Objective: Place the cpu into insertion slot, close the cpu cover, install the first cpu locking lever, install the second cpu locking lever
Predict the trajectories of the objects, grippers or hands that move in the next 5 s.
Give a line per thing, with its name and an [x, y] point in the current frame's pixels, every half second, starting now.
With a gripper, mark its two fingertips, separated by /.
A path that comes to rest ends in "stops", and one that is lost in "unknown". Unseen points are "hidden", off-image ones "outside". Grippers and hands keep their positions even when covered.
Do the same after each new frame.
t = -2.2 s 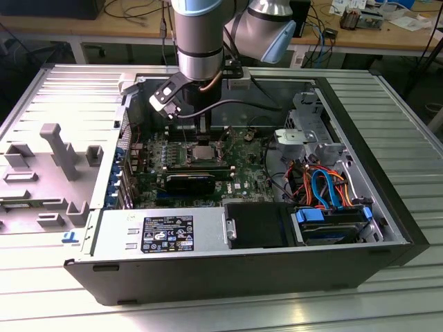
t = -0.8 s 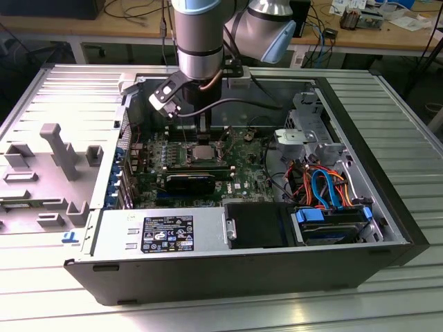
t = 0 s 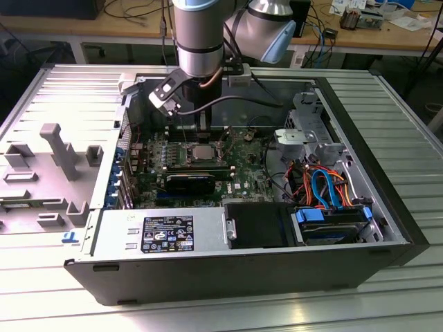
gripper: [204, 142]/[204, 142] [204, 141]/[204, 141] [204, 140]/[204, 140] [204, 139]/[204, 139] [204, 138]/[204, 138] [204, 137]/[204, 137] [204, 136]/[204, 135] stops

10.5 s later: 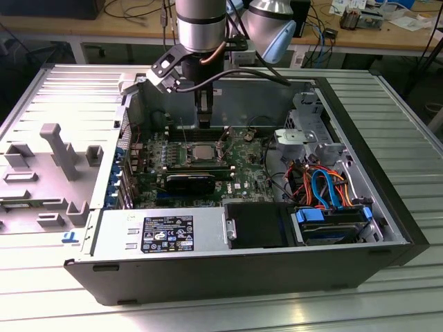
gripper: [205, 127]/[205, 127] [205, 127]/[205, 127] [206, 127]/[206, 127] [208, 127]/[208, 127] [208, 126]/[208, 126] [208, 125]/[208, 124] [208, 125]/[208, 124] [210, 124]/[210, 124] [212, 124]/[212, 124] stops

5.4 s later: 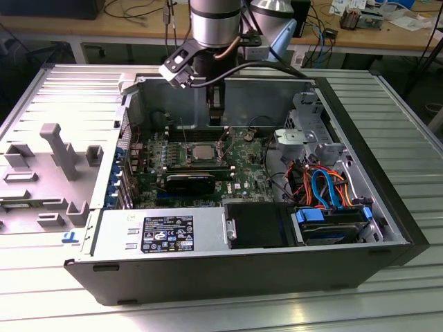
gripper: [215, 124]/[215, 124] [215, 124]/[215, 124] [216, 124]/[216, 124] [216, 124]/[216, 124] [217, 124]/[217, 124] [217, 124]/[217, 124] [218, 124]/[218, 124] [219, 124]/[219, 124] [224, 124]/[224, 124] [227, 124]/[227, 124] [228, 124]/[228, 124]

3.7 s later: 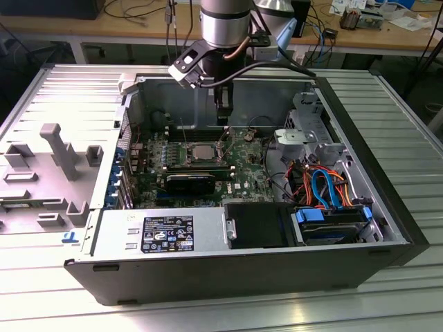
gripper: [221, 124]/[221, 124] [225, 124]/[225, 124] [227, 124]/[227, 124] [228, 125]/[228, 124] [228, 125]/[228, 124] [229, 125]/[229, 124] [229, 125]/[229, 124] [230, 125]/[230, 124] [234, 125]/[234, 124] [237, 125]/[237, 125] [239, 125]/[239, 125]

